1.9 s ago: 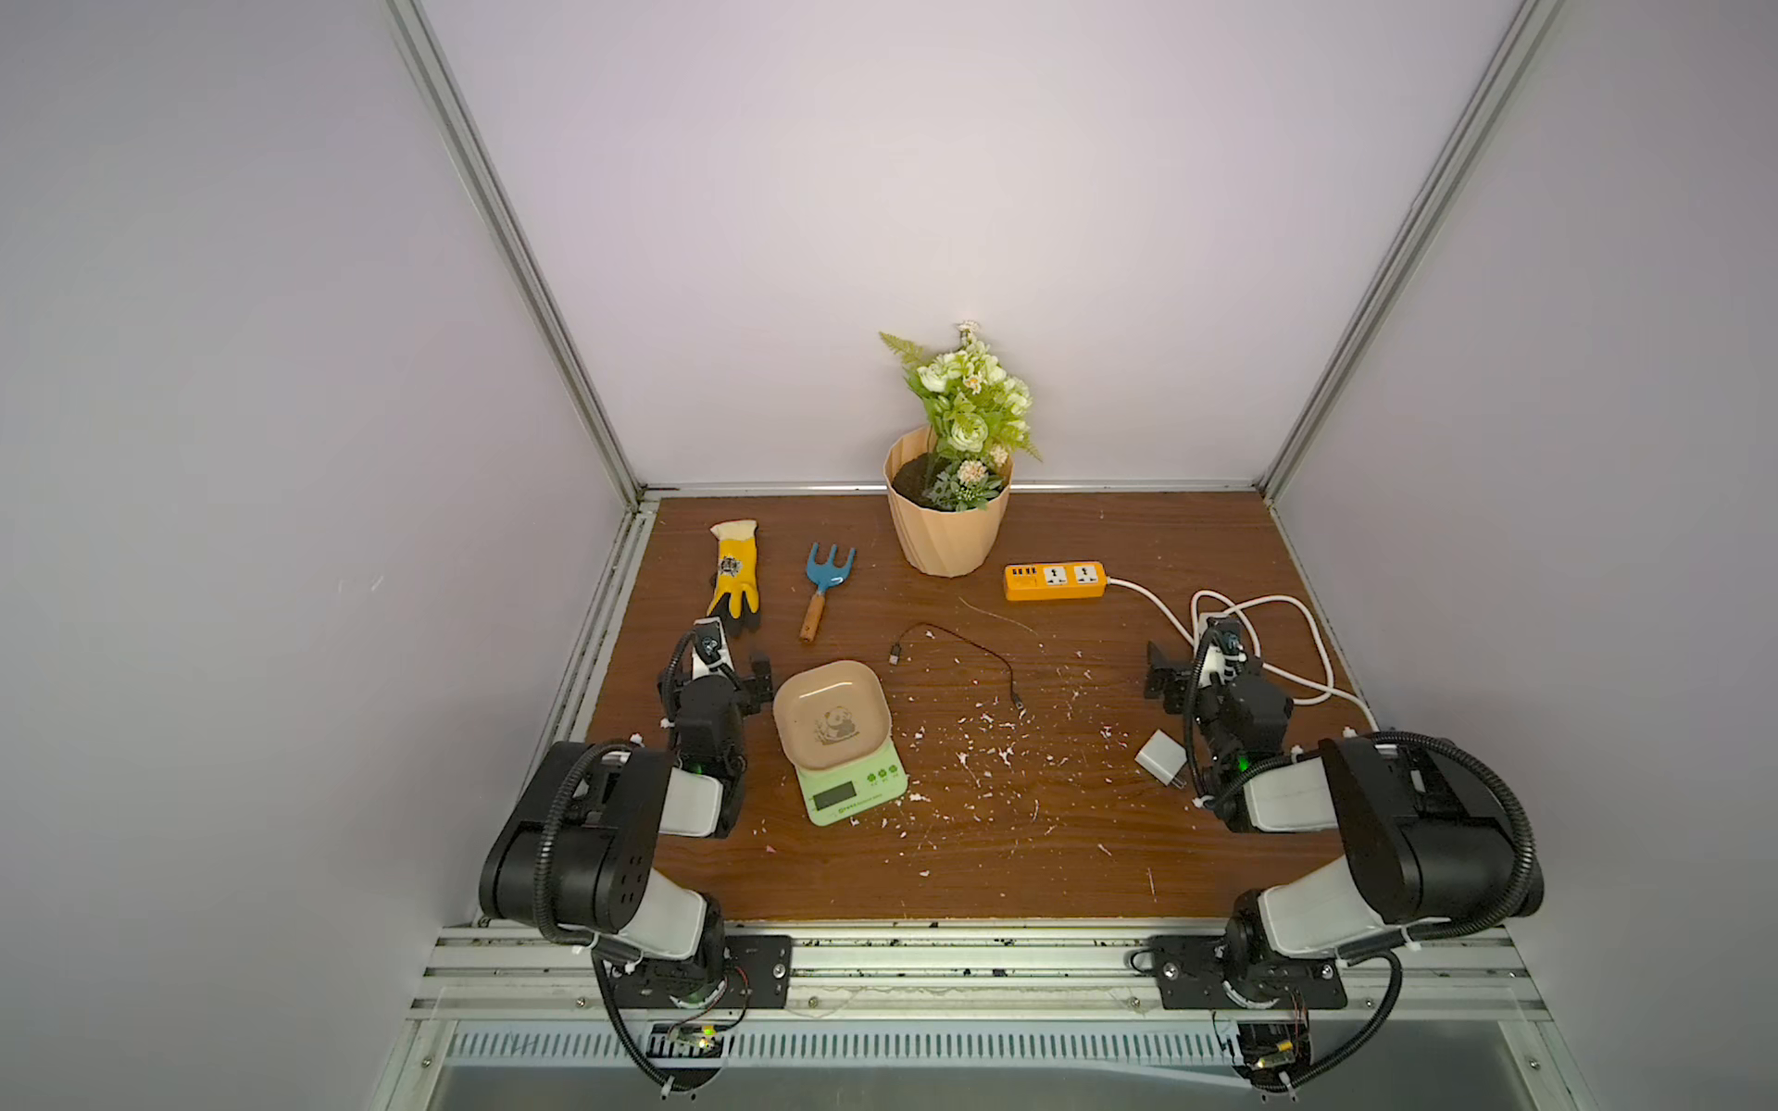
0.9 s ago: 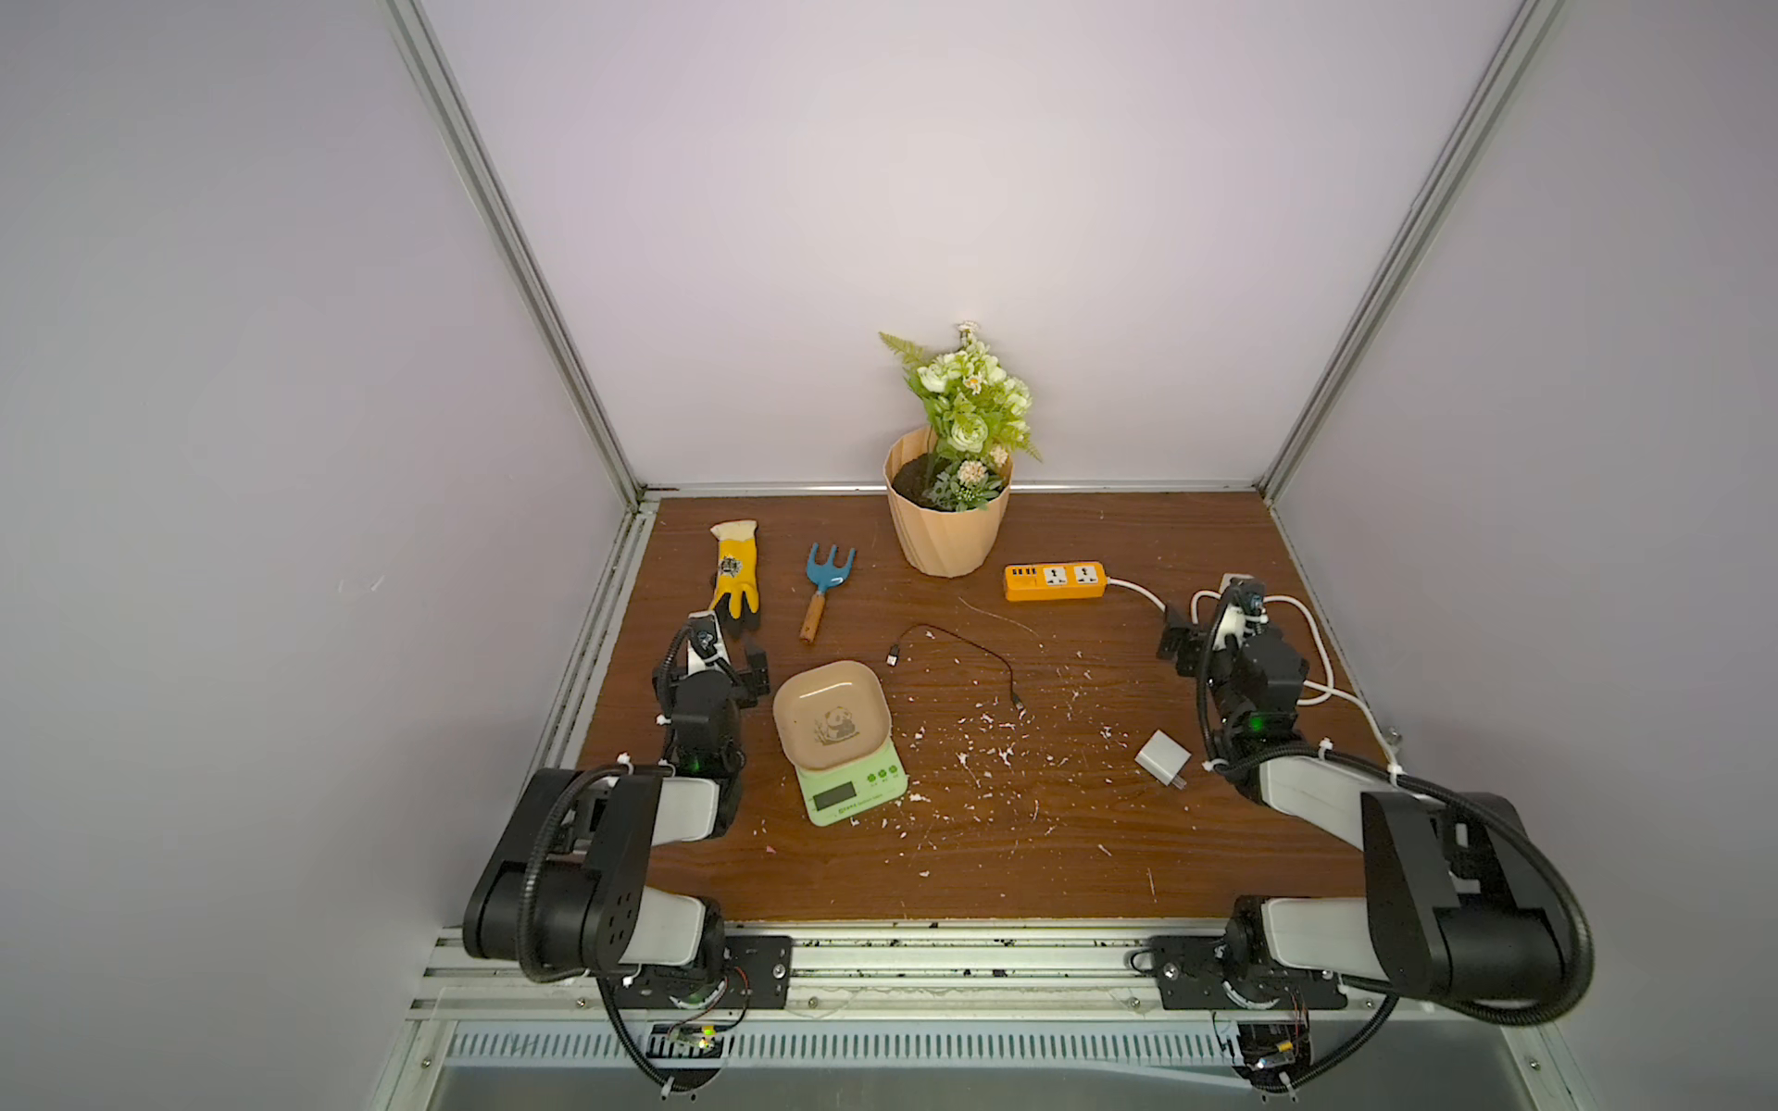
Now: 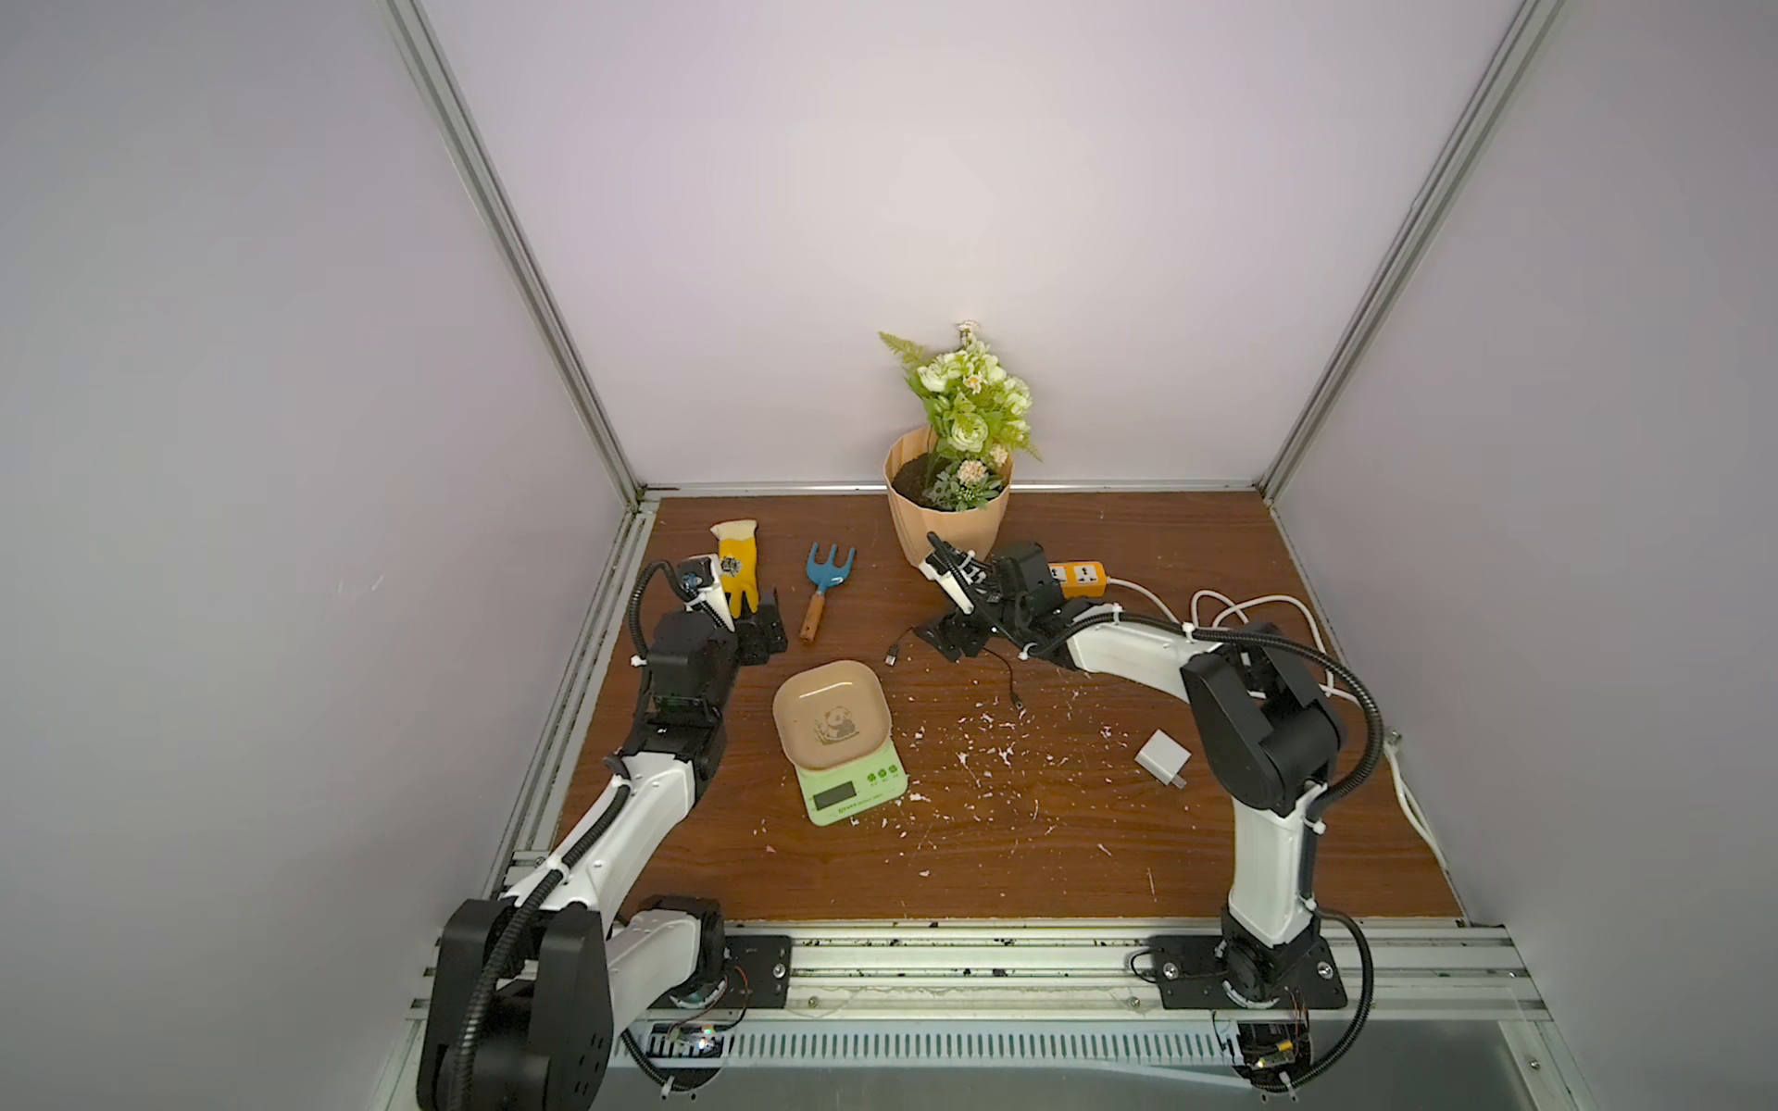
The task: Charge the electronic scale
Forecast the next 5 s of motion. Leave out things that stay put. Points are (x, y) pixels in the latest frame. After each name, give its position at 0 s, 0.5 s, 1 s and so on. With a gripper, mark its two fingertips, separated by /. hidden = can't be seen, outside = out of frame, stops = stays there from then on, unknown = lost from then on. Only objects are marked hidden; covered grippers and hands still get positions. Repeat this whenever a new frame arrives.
black USB cable: (964, 642) (964, 642) (995, 643) (1025, 644) (1039, 642) (1046, 642) (1057, 652) (1072, 669) (1074, 671) (1122, 625) (1185, 592)
robot's left gripper: (704, 599)/(771, 591) (716, 595)/(783, 594) (727, 595)/(791, 593) (885, 572)/(924, 585) (985, 580)/(999, 595) (996, 590)/(998, 594) (1000, 604)/(1001, 608) (1028, 628)/(1028, 632) (1031, 635)/(1031, 639) (1021, 601)/(1049, 640) (1109, 713)/(1143, 761)
robot's right gripper: (918, 623)/(946, 589) (916, 633)/(938, 603) (933, 624)/(934, 623) (1012, 593)/(1013, 593) (1040, 602)/(1041, 601) (1041, 602)/(1041, 602) (1049, 613)/(1059, 596) (1036, 634)/(1039, 615) (1035, 642)/(1036, 639) (1087, 579)/(1088, 577) (1187, 531)/(1189, 531)

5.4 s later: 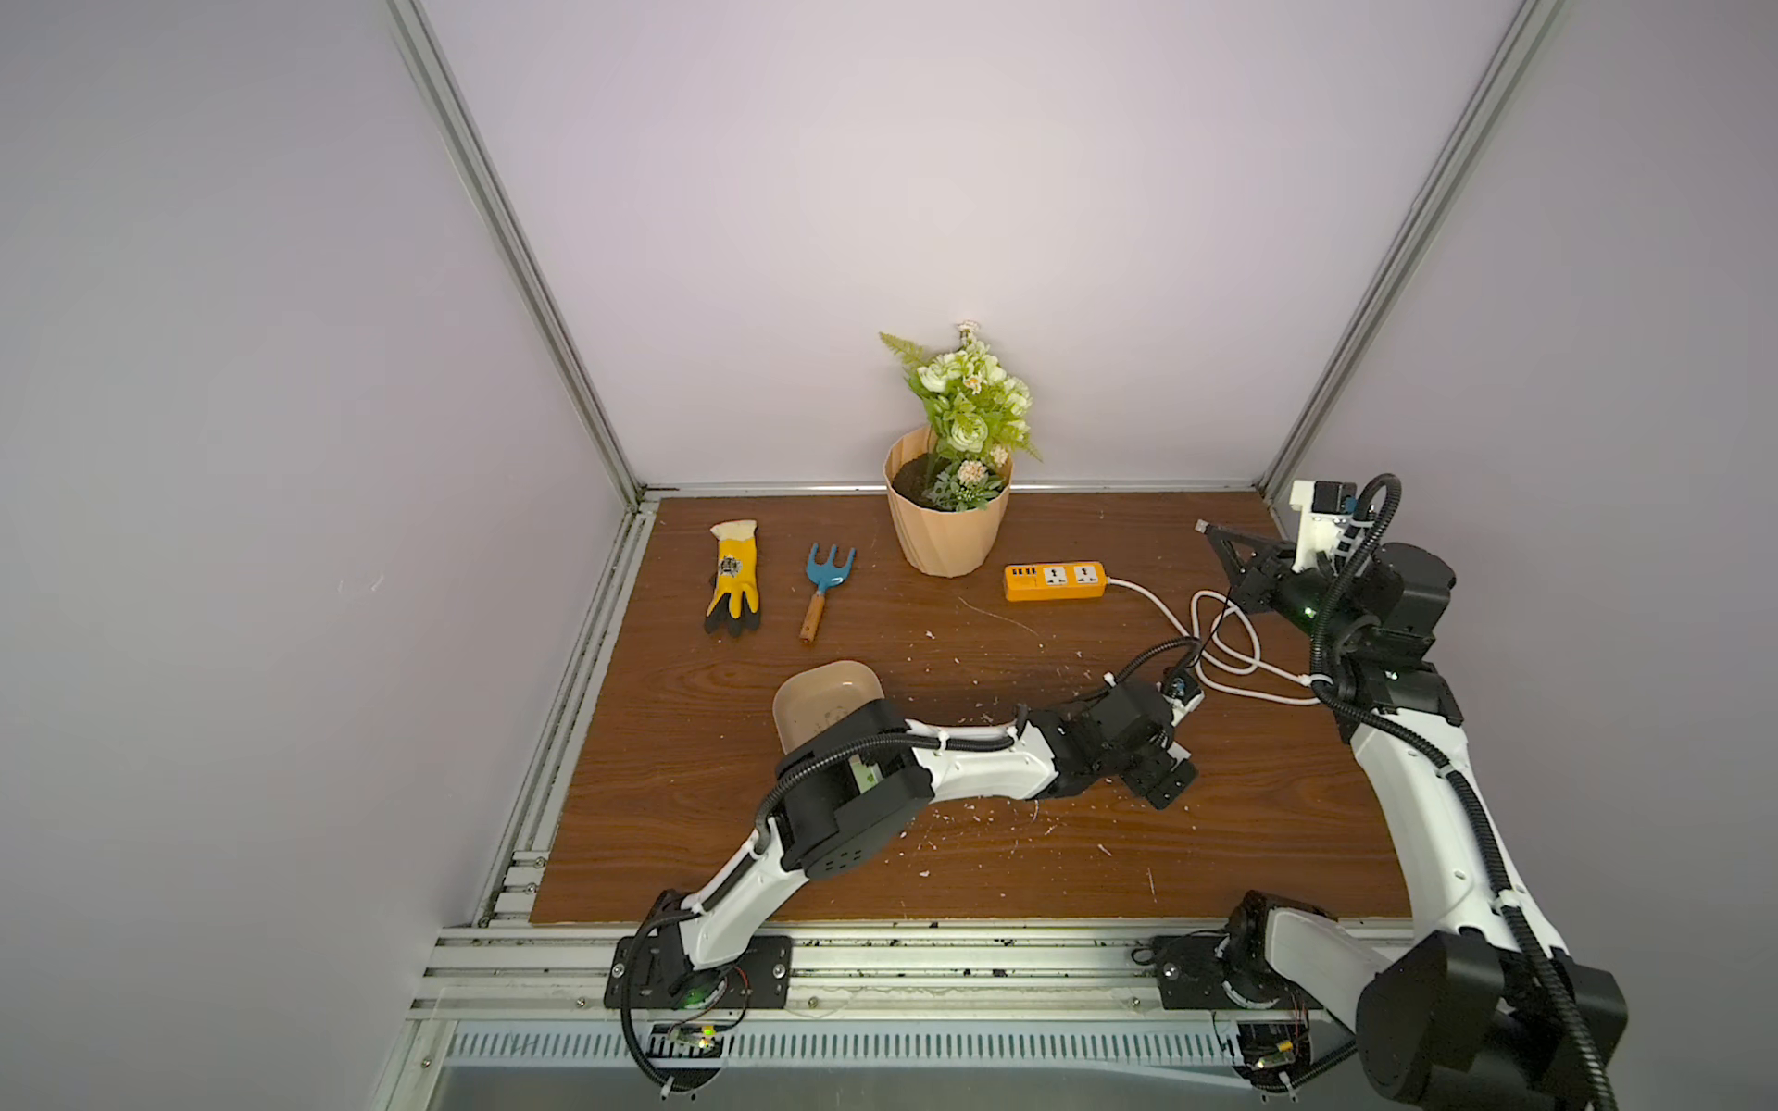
black USB cable: (1231, 589) (1228, 593) (1218, 606) (1137, 623) (1094, 627) (1082, 638) (1078, 647) (1069, 642) (1046, 640) stops
robot's left gripper: (1140, 714)/(1193, 769) (1115, 716)/(1170, 766) (1014, 666)/(1069, 702) (1020, 588)/(1067, 638) (1010, 542)/(1031, 575) (1031, 605)/(1037, 620) (1034, 617)/(1036, 623) (1034, 620)/(1035, 624) (1015, 627)/(1017, 632) stops
robot's right gripper: (1213, 532)/(1215, 532) (1213, 534)/(1216, 534) (1210, 541)/(1212, 541) (1113, 567)/(1115, 566) (1057, 594)/(1057, 592) (1046, 612)/(1046, 609) (1045, 619)/(1045, 616) (1044, 631)/(1046, 609) (1083, 564)/(1099, 554) (1075, 582)/(1089, 586) (1023, 596)/(1027, 592)

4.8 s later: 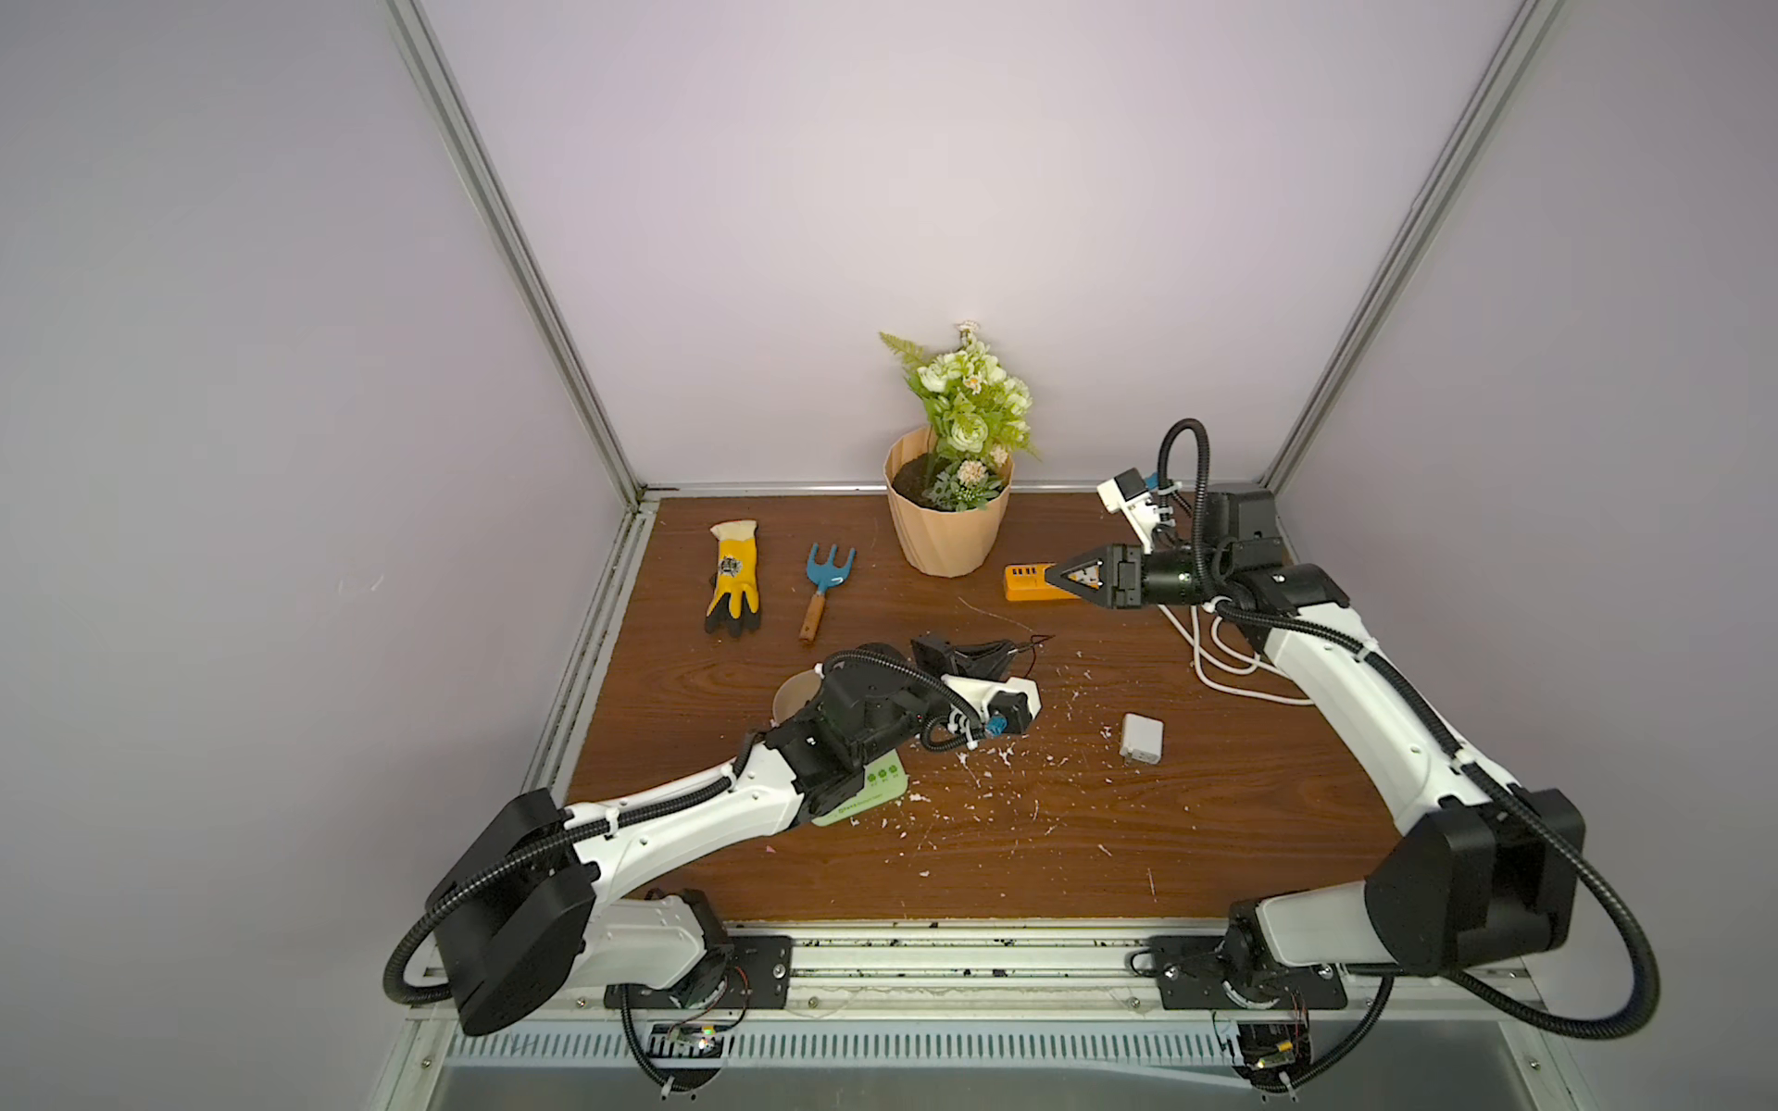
black USB cable: (1031, 653) (1039, 634) (1047, 636) (1069, 636) (1090, 636) (1095, 630) (1188, 602) (1235, 620) (1242, 623) (1225, 628) (1139, 641)
robot's left gripper: (1011, 644)/(1012, 649) (1006, 627)/(1008, 632) (1013, 615)/(1014, 620) (1020, 607)/(1021, 612) (1017, 575)/(1028, 627) (961, 546)/(995, 616) (1009, 569)/(1055, 620) (1112, 682)/(1172, 728) (1114, 705)/(1173, 746) (1109, 718)/(1138, 743) (1003, 614)/(1027, 647)
robot's right gripper: (1045, 579)/(1054, 577) (1024, 613)/(1027, 608) (1028, 617)/(1029, 611) (1029, 621)/(1029, 616) (1029, 620)/(1029, 618) (1042, 617)/(1043, 615) (1149, 557)/(1151, 556) (1216, 551)/(1219, 551) (1217, 556)/(1220, 557) (1212, 561)/(1215, 562) (1098, 594)/(1100, 593)

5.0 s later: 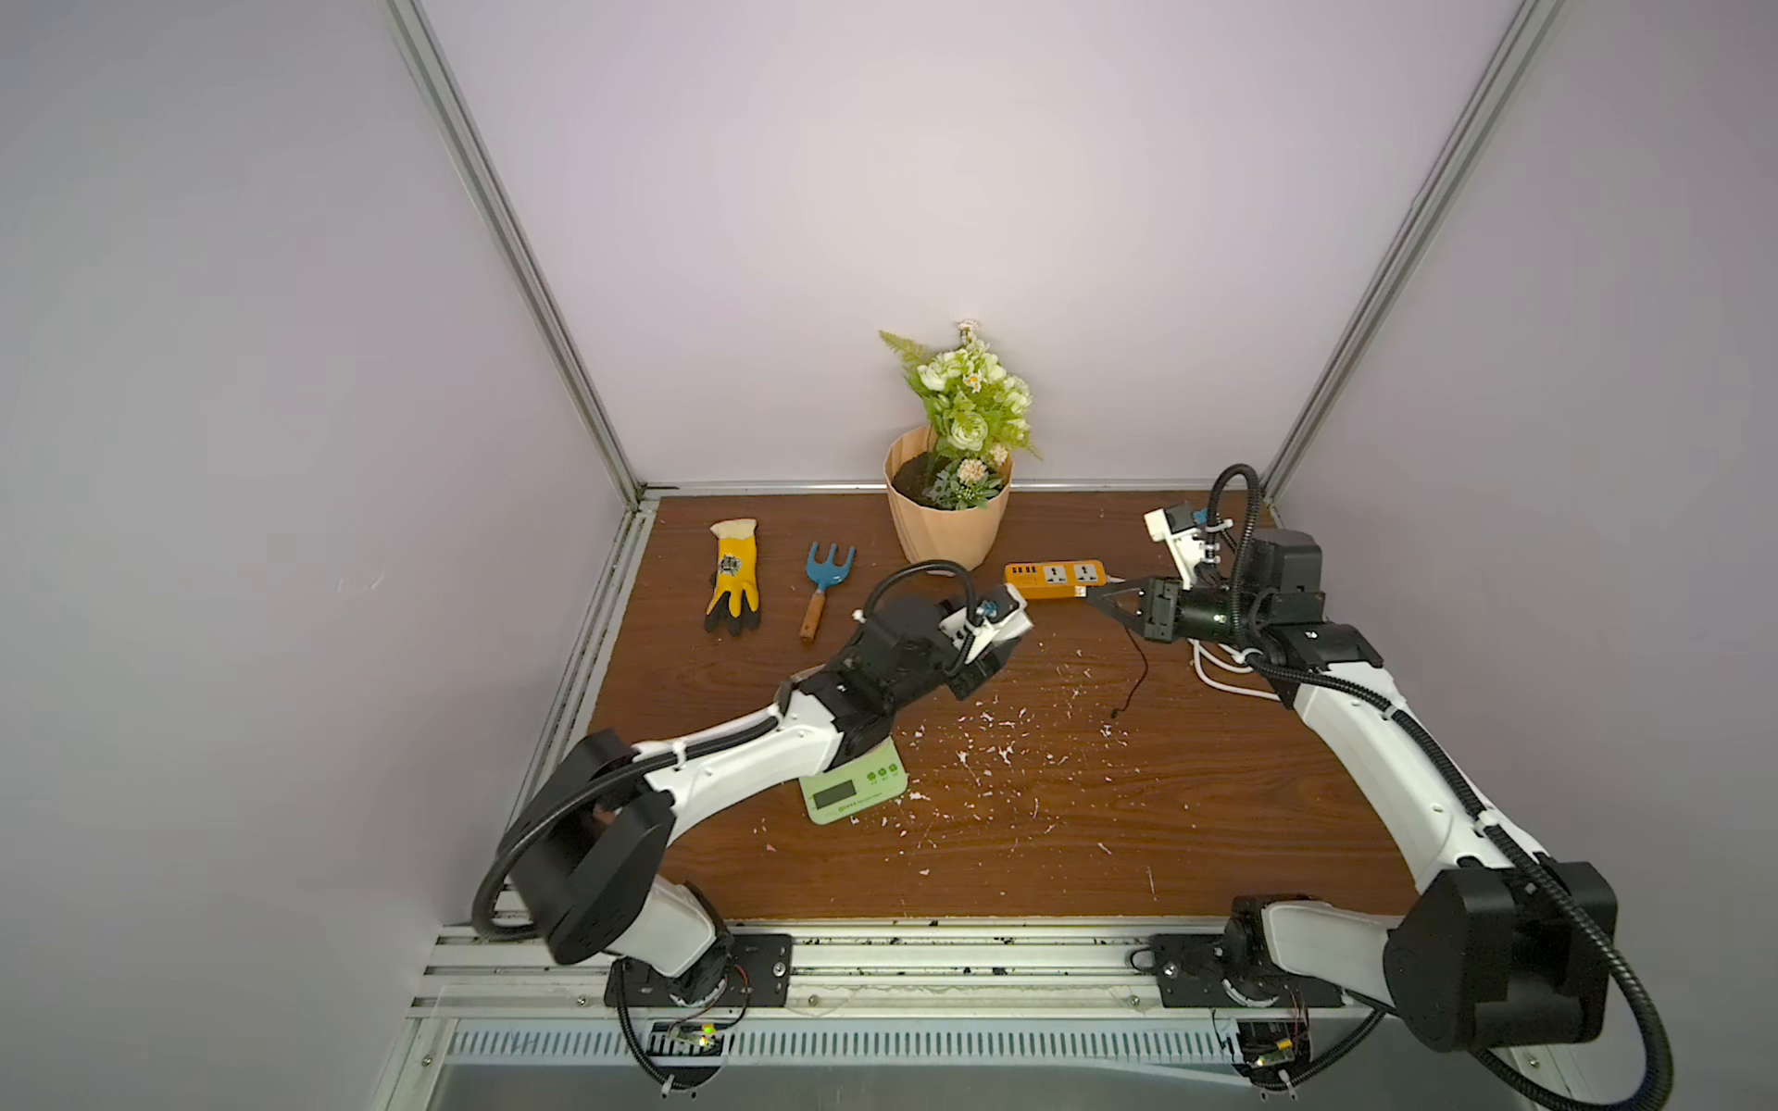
black USB cable: (1133, 642) (1072, 651) (1068, 658) (1071, 654) (1069, 652) stops
robot's left gripper: (996, 610)/(1020, 643) (974, 613)/(990, 653) (971, 615)/(987, 656) (972, 614)/(987, 656) (965, 610)/(981, 650) (966, 611)/(982, 652) (969, 610)/(984, 651) (969, 607)/(984, 648) (976, 610)/(989, 651) (976, 609)/(989, 649) (978, 595)/(995, 636)
robot's right gripper: (1091, 596)/(1092, 596) (1015, 634)/(1015, 632) (1012, 640)/(1013, 637) (1016, 632)/(1017, 629) (1009, 633)/(1010, 630) (1007, 627)/(1008, 625) (1006, 626)/(1007, 624) (1006, 628)/(1007, 626) (1007, 632)/(1008, 630) (998, 642)/(1007, 629) (999, 642)/(1017, 614)

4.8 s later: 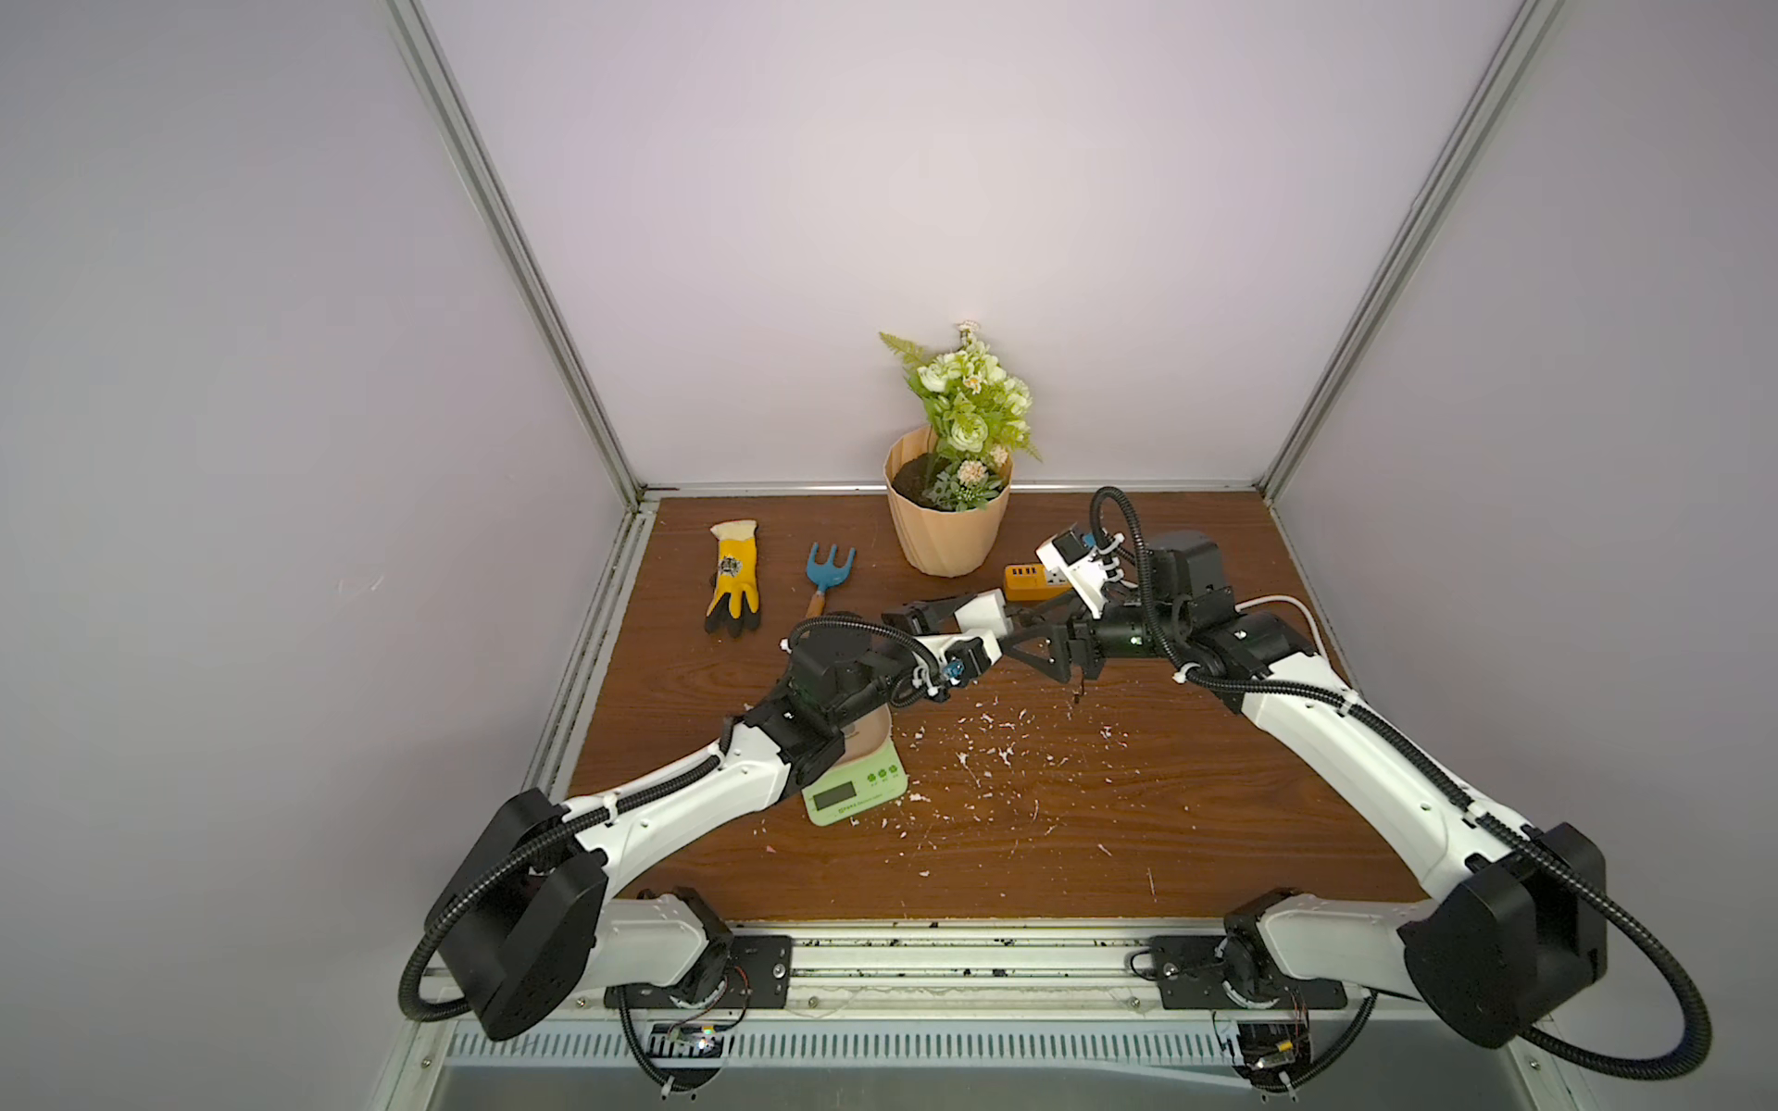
black USB cable: (1064, 642) (1067, 639) (1069, 636) (1106, 628) (1119, 604) stops
white charger adapter: (981, 614) (983, 611) (986, 611) (1023, 590) (1062, 556) (1062, 561) (1061, 571) stops
robot's left gripper: (978, 598)/(993, 638) (981, 599)/(997, 639) (983, 601)/(1000, 640) (967, 574)/(1003, 642) (941, 585)/(983, 646) (939, 596)/(978, 654) stops
robot's right gripper: (1000, 646)/(1019, 620) (991, 633)/(1006, 611) (987, 625)/(994, 615) (1018, 597)/(1029, 591) (1072, 534)/(1090, 535) (1045, 544)/(1063, 545) (1050, 551)/(1068, 551) (1055, 564)/(1072, 564) stops

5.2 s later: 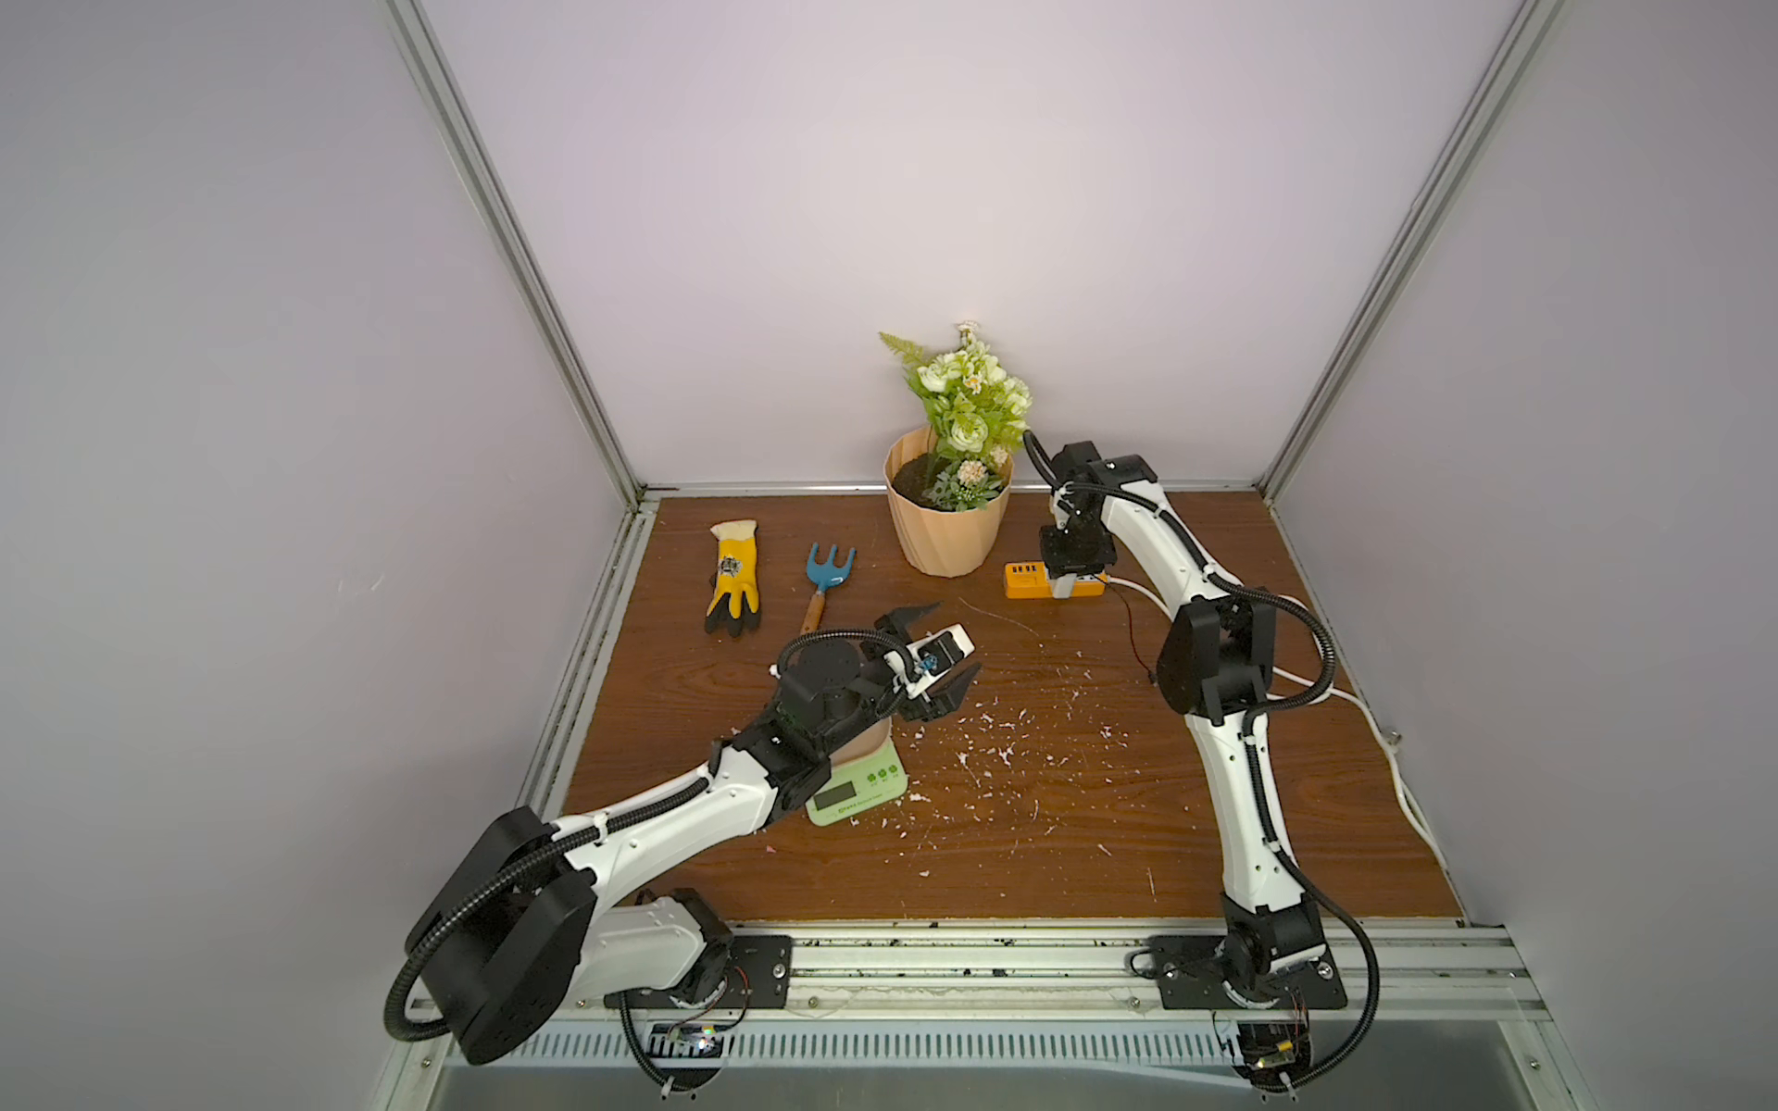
black USB cable: (1122, 608) (1123, 608) (1125, 608) (1125, 607) (1124, 601) (1109, 575) (1085, 542) (1076, 546) (1071, 553) stops
robot's left gripper: (942, 605)/(977, 663) (942, 605)/(977, 663) (929, 594)/(973, 645) (922, 592)/(971, 636) (922, 594)/(971, 638) (964, 606)/(1008, 634) (990, 602)/(1025, 606) (1001, 581)/(1023, 577) (1012, 576)/(1021, 574) (1014, 574)/(1016, 573) (1000, 571)/(1001, 571)
robot's right gripper: (1056, 567)/(1073, 567) (1044, 549)/(1087, 547) (1091, 588)/(1147, 589) (1130, 647)/(1186, 654) (1138, 646)/(1144, 647) (1078, 597)/(1079, 598) (1047, 561)/(1048, 563) (1028, 566)/(1029, 567) (1024, 558)/(1025, 559) (1024, 555)/(1025, 556) (1029, 574)/(1035, 579)

